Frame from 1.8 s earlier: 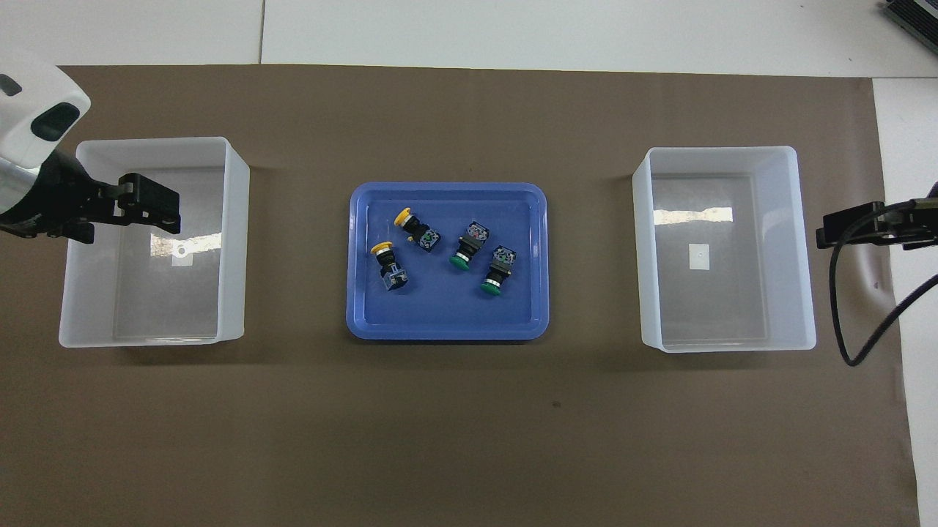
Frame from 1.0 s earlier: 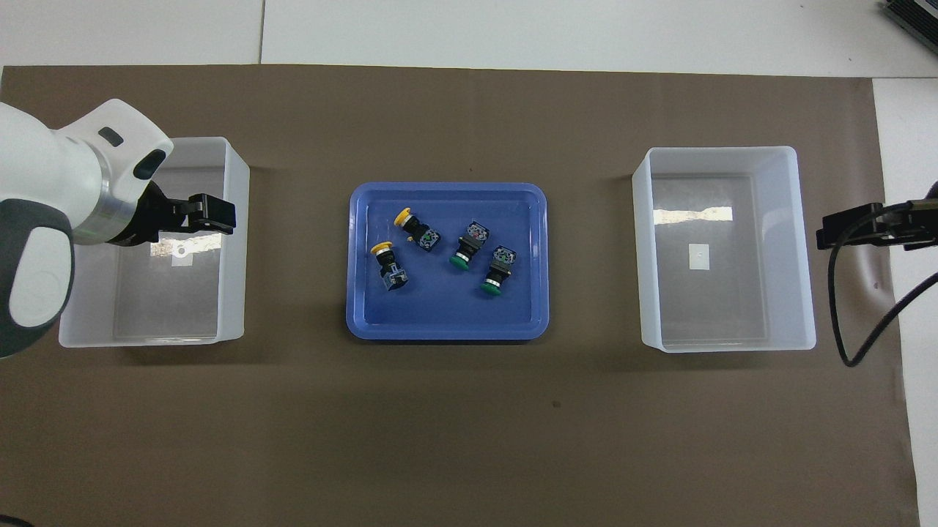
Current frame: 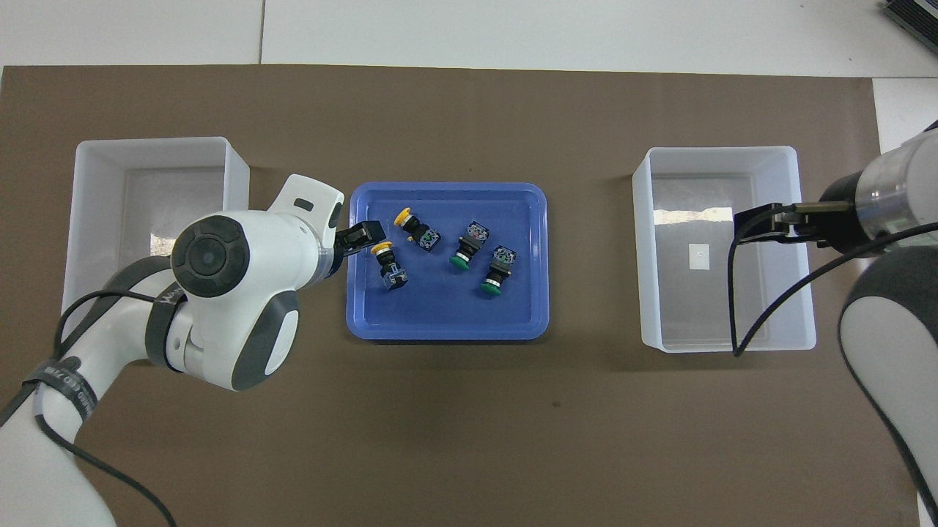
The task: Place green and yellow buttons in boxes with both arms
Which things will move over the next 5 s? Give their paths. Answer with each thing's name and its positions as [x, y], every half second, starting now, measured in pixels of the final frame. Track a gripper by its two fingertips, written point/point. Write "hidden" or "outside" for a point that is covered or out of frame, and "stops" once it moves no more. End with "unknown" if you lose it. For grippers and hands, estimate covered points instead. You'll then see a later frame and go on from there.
yellow push button: [388, 265] [388, 265] [388, 265] [347, 236] [234, 202] [157, 209] [186, 250] [194, 253] stops
green push button: [498, 269] [498, 269] [498, 269] [498, 269] [498, 269] [498, 269] [500, 259] [586, 214] [666, 209] [721, 216] [708, 225]
robot's left gripper: [370, 235]/[321, 257] [413, 250]/[369, 274] [405, 260]/[386, 271] [377, 243]/[361, 253] [235, 199]/[215, 208] [169, 215]/[150, 218] [196, 227]/[158, 234] [250, 191]/[196, 210] [379, 192]/[339, 228] [423, 208]/[393, 245] [428, 218]/[405, 249]
robot's right gripper: [817, 238]/[740, 235] [689, 233]/[622, 222] [579, 244]/[526, 224] [545, 279]/[496, 260] [530, 288]/[490, 274] [513, 294]/[479, 283] [508, 288]/[487, 281] [580, 243]/[555, 236] [724, 220]/[699, 222] [740, 229]/[718, 236] [753, 218]/[708, 233]

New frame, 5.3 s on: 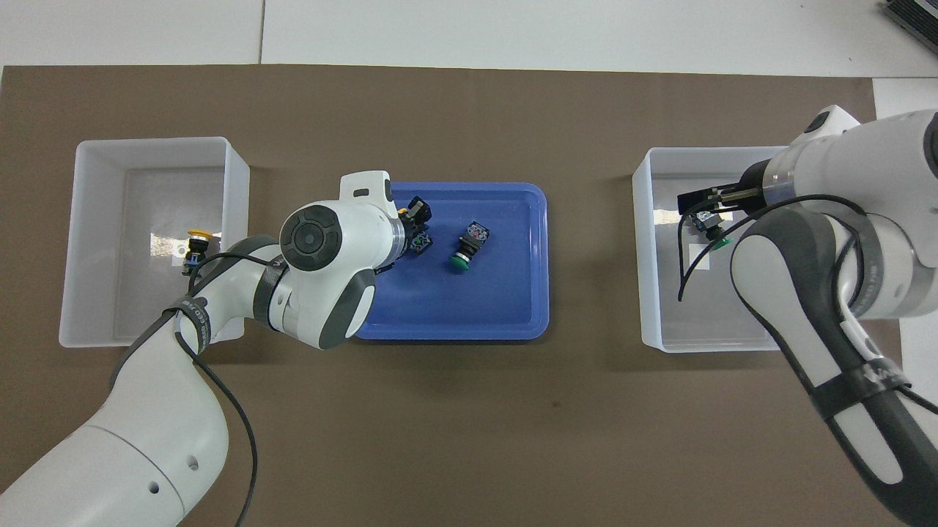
yellow push button: [412, 230] [357, 198] [216, 188] [153, 208] [153, 234] [161, 244] stops
green push button: [469, 244] [469, 244] [469, 244] [469, 244] [470, 246] [522, 239] [606, 226] [702, 251] [704, 267] [687, 280] [686, 281]
robot's left gripper: [420, 223]/[407, 240] [369, 193]/[353, 211] [233, 186]/[209, 199] [152, 205]/[127, 212] [168, 243]/[146, 248] [170, 232]/[124, 241] [165, 202]/[107, 210] [181, 211]/[109, 215] [157, 231]/[74, 236] stops
robot's right gripper: [738, 198]/[682, 205] [619, 220]/[564, 204] [529, 241]/[485, 212] [501, 253]/[458, 226] [491, 249]/[463, 231] [505, 237]/[484, 227] [614, 219]/[588, 216] [723, 235]/[699, 240] [709, 263]/[686, 269] [729, 250]/[678, 258] [791, 212]/[726, 213]

